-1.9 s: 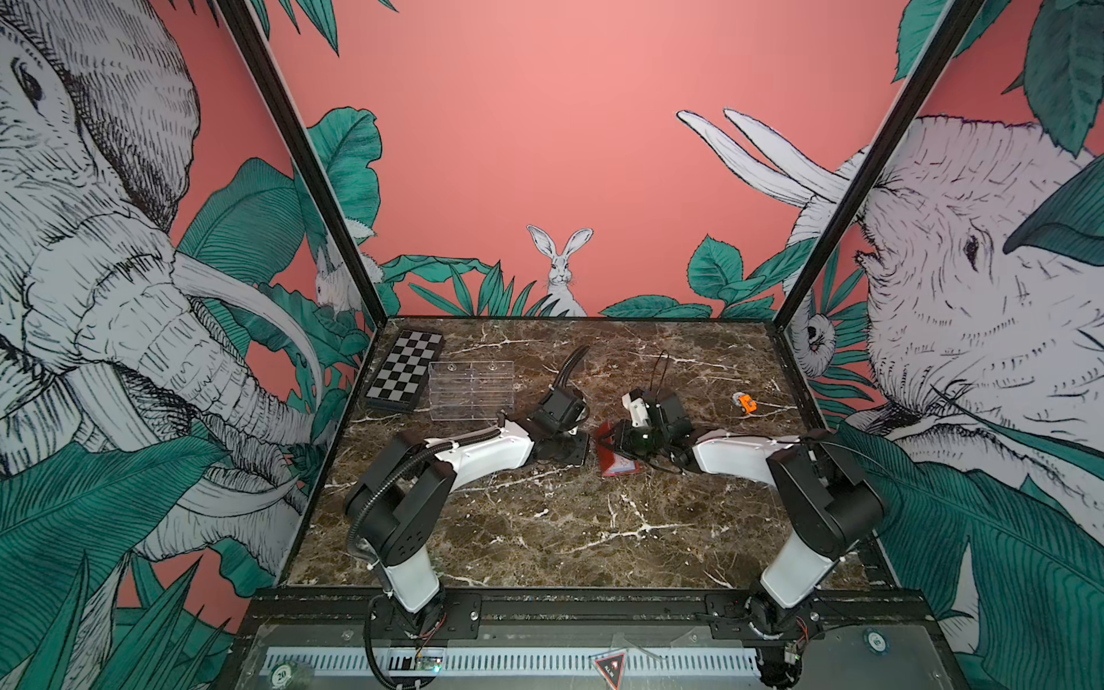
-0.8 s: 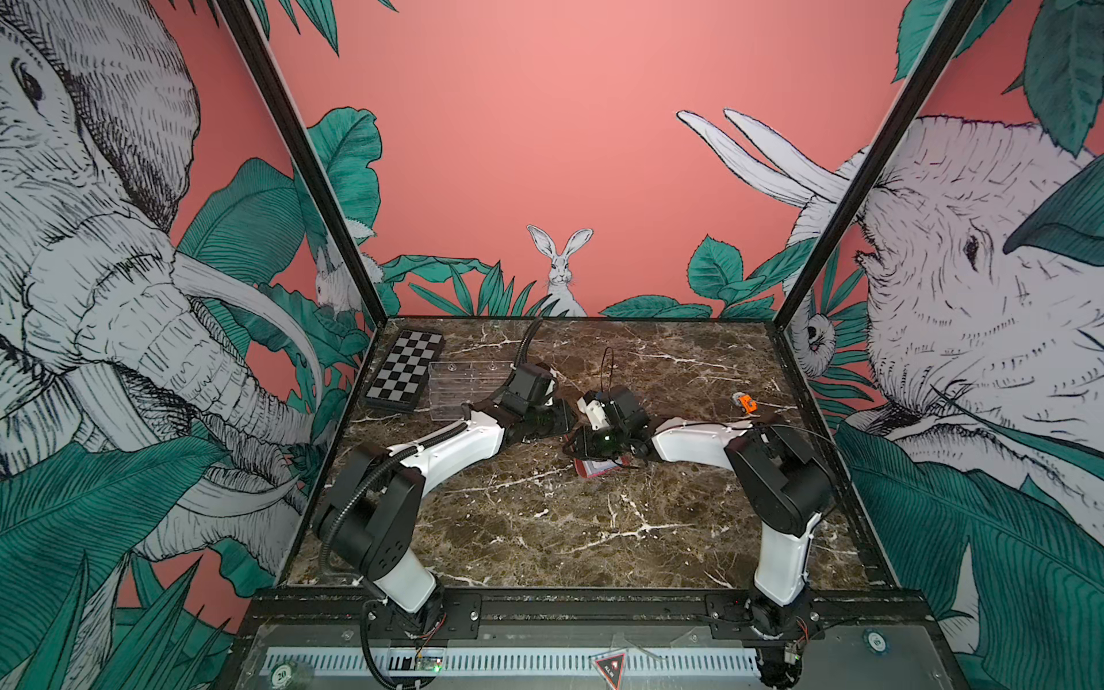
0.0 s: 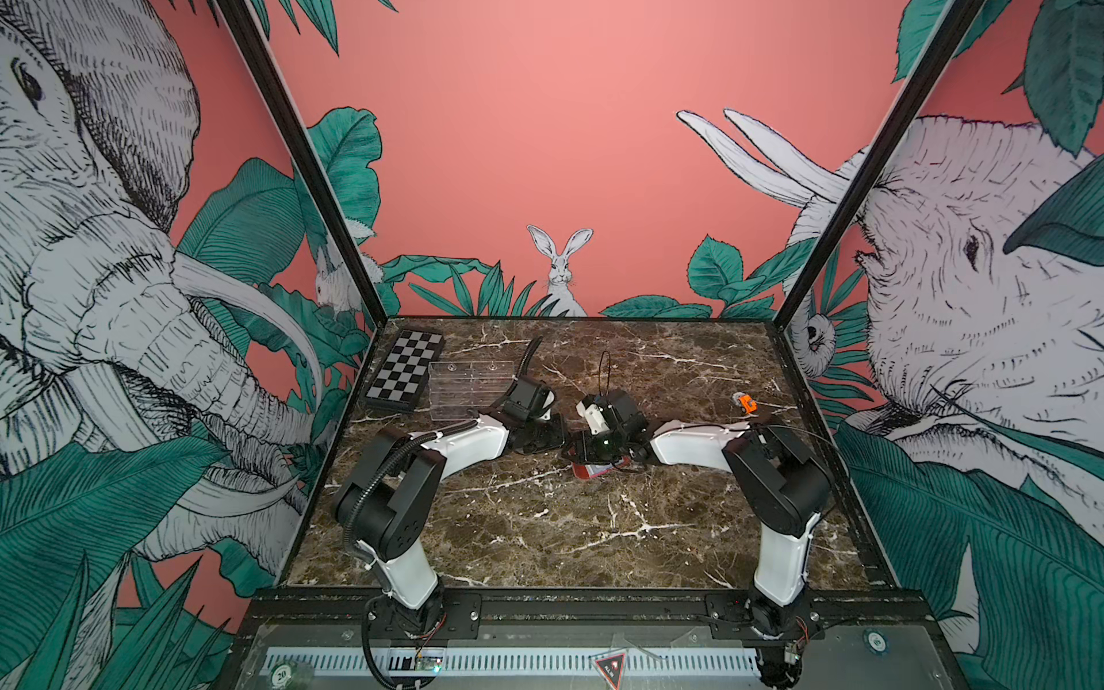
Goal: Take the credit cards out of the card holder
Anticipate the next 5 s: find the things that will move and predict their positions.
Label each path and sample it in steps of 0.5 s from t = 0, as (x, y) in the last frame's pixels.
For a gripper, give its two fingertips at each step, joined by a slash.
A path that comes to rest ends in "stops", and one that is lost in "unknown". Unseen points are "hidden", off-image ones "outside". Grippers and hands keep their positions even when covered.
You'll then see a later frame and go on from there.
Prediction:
robot's left gripper: (566, 440)/(572, 439) (560, 456)/(563, 455) (561, 459)/(562, 459) (560, 458)/(561, 458) (560, 458)/(561, 458) (560, 458)/(561, 457) (557, 455)/(557, 455) (557, 454)/(558, 454) (558, 452)/(558, 452) (553, 448)/(559, 448) (542, 435)/(562, 431)
robot's right gripper: (561, 455)/(575, 455) (560, 456)/(579, 457) (598, 427)/(620, 432) (598, 439)/(617, 443) (599, 440)/(619, 442) (597, 443)/(617, 444) (589, 450)/(607, 453) (579, 453)/(597, 457) (563, 442)/(579, 447) (563, 447)/(579, 452) (568, 452)/(581, 456)

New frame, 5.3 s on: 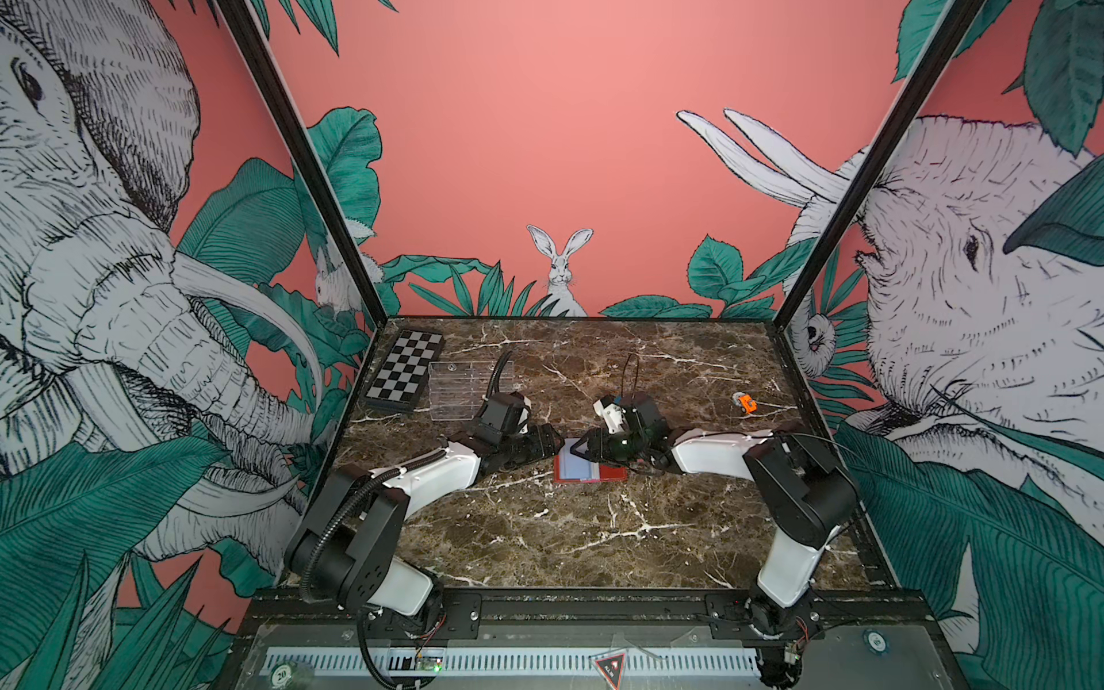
robot's left gripper: (538, 451)/(564, 441) (544, 458)/(567, 446) (549, 465)/(569, 452) (556, 465)/(574, 452) (562, 460)/(569, 455) (564, 460)/(565, 459) (564, 462)/(564, 462) (564, 461)/(565, 461) (566, 465)/(567, 465) stops
robot's right gripper: (570, 450)/(584, 455) (583, 452)/(592, 455) (590, 461)/(597, 463) (591, 462)/(597, 464) (591, 462)/(597, 464) (591, 462)/(597, 464) (588, 459)/(604, 463) (586, 447)/(622, 448) (573, 460)/(611, 456) stops

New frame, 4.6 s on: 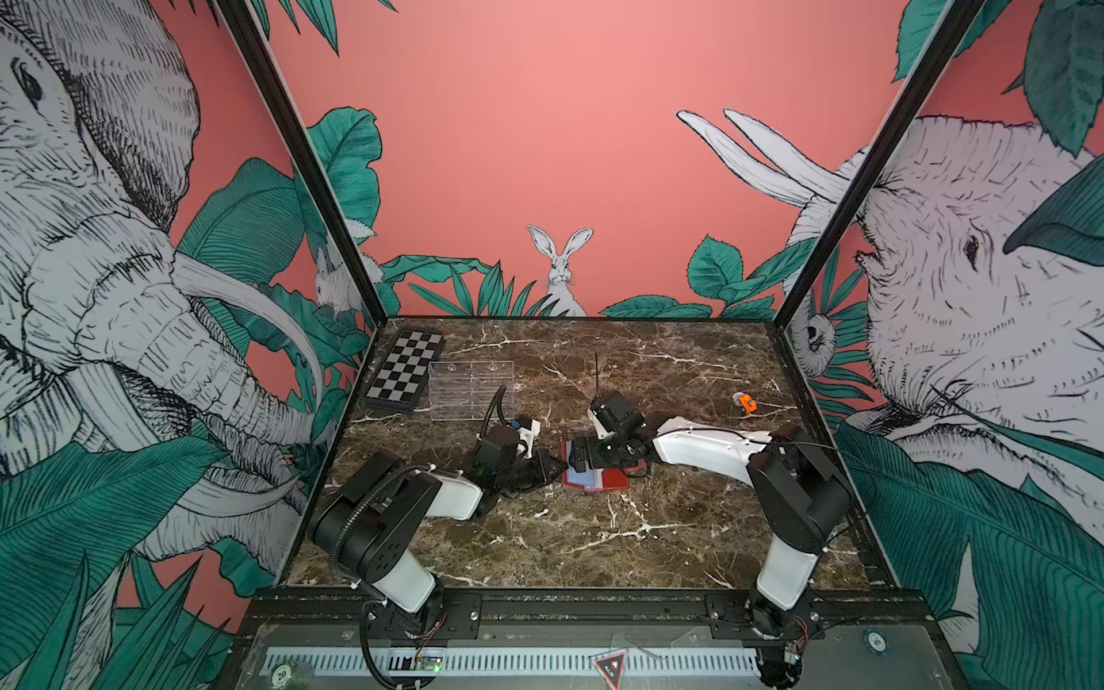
robot's right gripper: (570, 461)/(607, 458) (577, 462)/(614, 458) (615, 456)/(656, 453) (586, 450)/(626, 443) (567, 459)/(605, 451) (568, 460)/(606, 452) (570, 460)/(609, 453) (579, 462)/(617, 455) (621, 447)/(662, 447) (566, 452)/(604, 445) (567, 463)/(606, 455)

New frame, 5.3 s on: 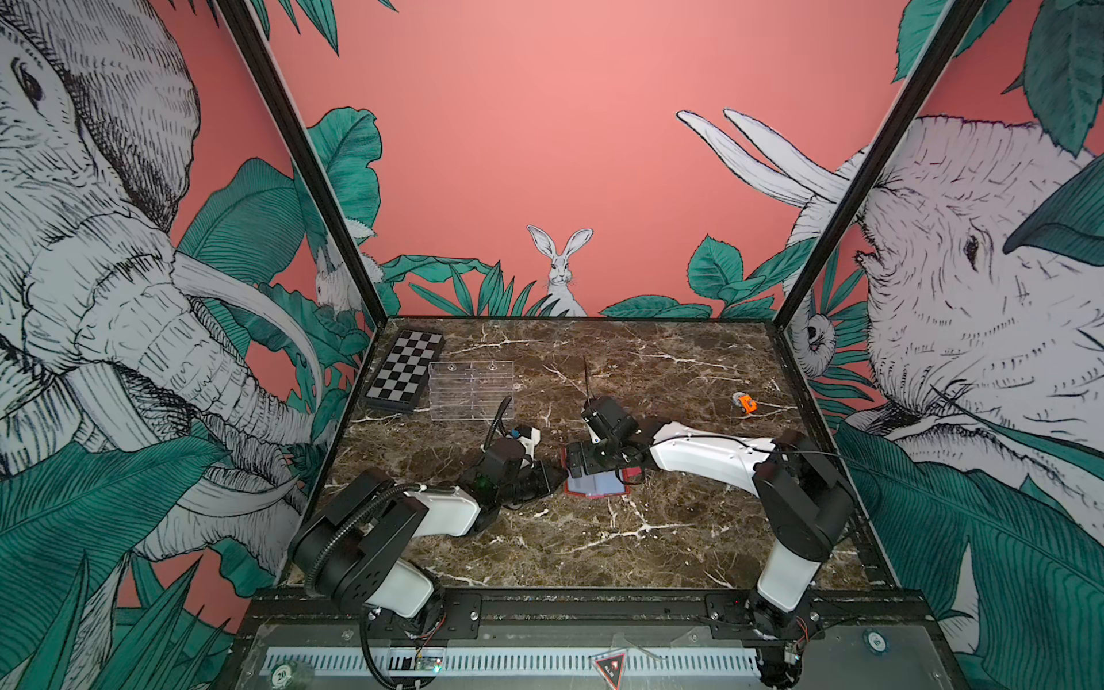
robot's right gripper: (568, 463)/(606, 456) (570, 463)/(608, 456) (573, 464)/(610, 457) (588, 466)/(624, 458) (634, 462)/(672, 459) (590, 457)/(627, 451) (572, 464)/(608, 457) stops

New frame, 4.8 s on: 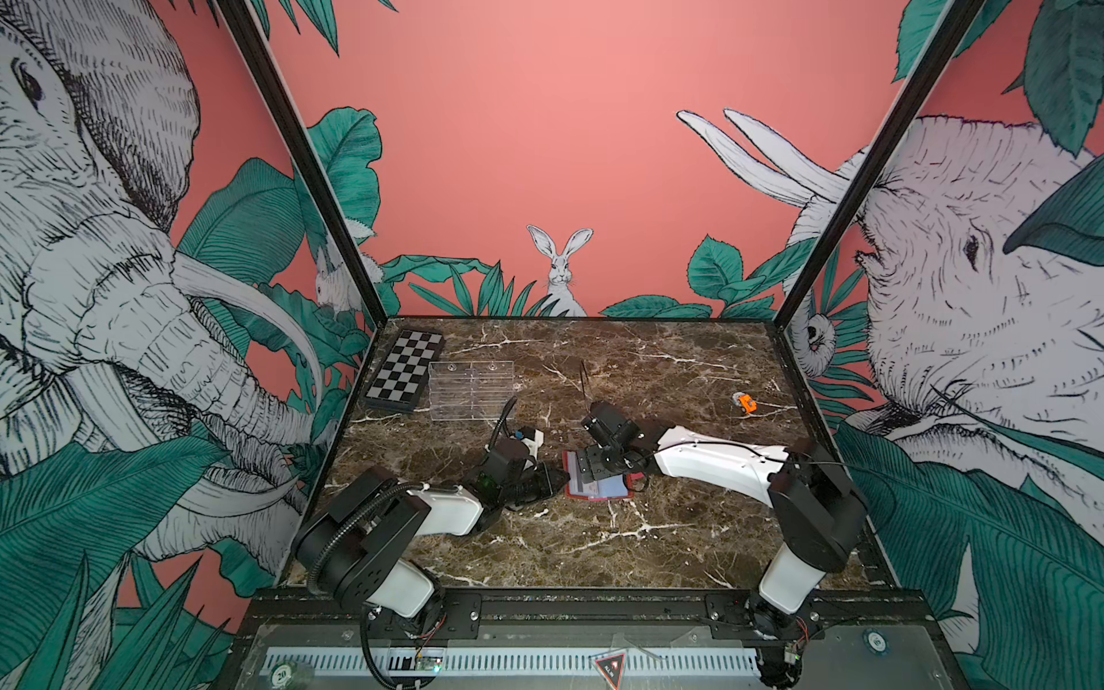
robot's left gripper: (569, 478)/(569, 478) (569, 477)/(570, 477) (570, 477)/(570, 477) (569, 478)/(570, 478) (569, 478)/(569, 478) (570, 477)/(570, 477) (569, 478)/(570, 478) (560, 474)/(575, 469) (553, 440)/(580, 437) (580, 452)/(596, 448) (590, 467)/(601, 463)
robot's right gripper: (582, 465)/(618, 456) (574, 470)/(610, 459) (574, 471)/(610, 460) (571, 471)/(609, 458) (578, 470)/(614, 456) (582, 468)/(617, 454) (606, 464)/(643, 452) (627, 464)/(665, 456) (633, 457)/(672, 456) (632, 453)/(651, 455) (625, 461)/(627, 462)

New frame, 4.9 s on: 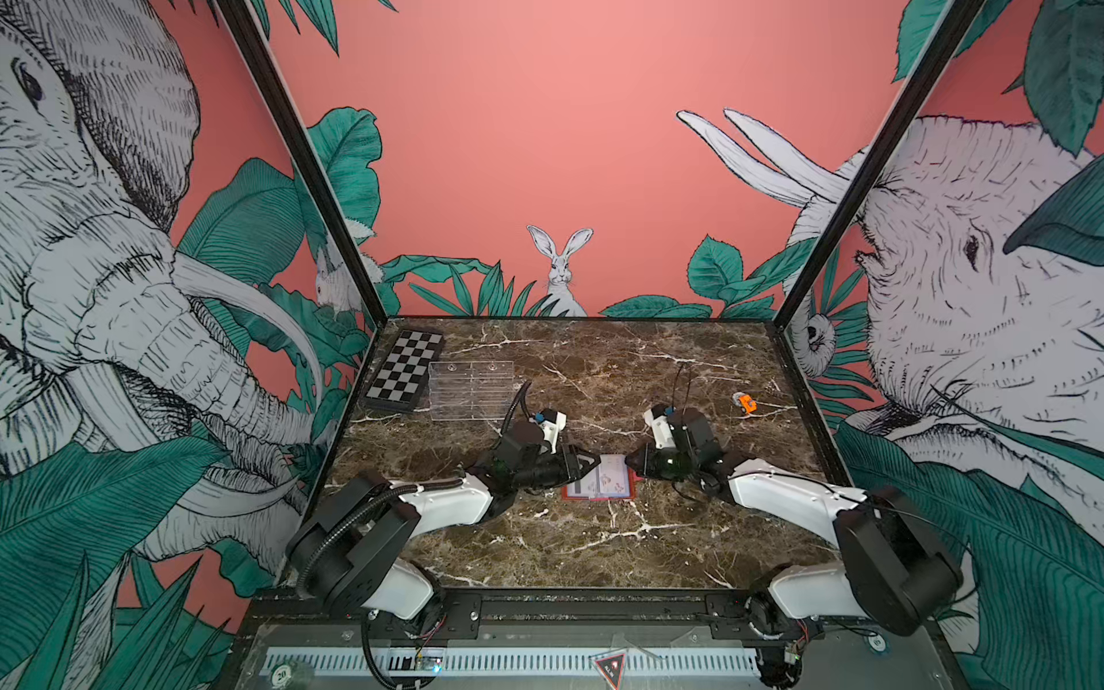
pale pink credit card: (612, 474) (612, 474) (612, 474) (611, 474) (610, 474) (607, 474) (605, 474) (603, 474) (602, 474) (590, 463) (582, 435)
robot's left gripper: (590, 465)/(600, 460) (594, 477)/(604, 472) (593, 484)/(601, 479) (594, 482)/(601, 478) (595, 482)/(598, 480) (596, 482)/(599, 480) (597, 482)/(597, 482) (593, 482)/(593, 481) (591, 482)/(596, 479) (586, 474)/(587, 474) (573, 449)/(573, 449)

